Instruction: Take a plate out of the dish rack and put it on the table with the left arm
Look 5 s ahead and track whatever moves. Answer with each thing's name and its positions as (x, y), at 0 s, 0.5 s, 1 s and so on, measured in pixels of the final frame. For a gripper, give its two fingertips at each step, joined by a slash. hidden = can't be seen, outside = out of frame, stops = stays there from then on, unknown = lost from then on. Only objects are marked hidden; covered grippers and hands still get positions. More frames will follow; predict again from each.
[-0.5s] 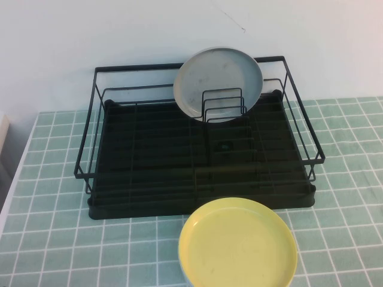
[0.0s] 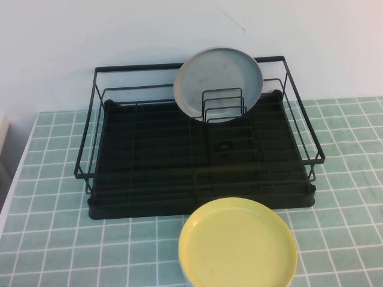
robot's left gripper: outside outside outside outside outside outside outside (143, 44)/(143, 44) (172, 53)/(191, 70) (179, 55)/(199, 71) (187, 65)/(189, 66)

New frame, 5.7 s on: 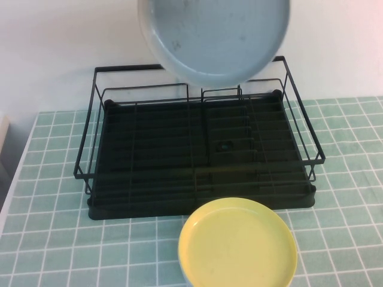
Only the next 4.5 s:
grey plate: (214, 16) (204, 138) (231, 232) (237, 243) (237, 246) stops
robot's left gripper: outside (143, 112)/(144, 112) (175, 223)/(176, 223) (164, 214)/(187, 214) (119, 133)/(121, 133) outside outside outside outside outside

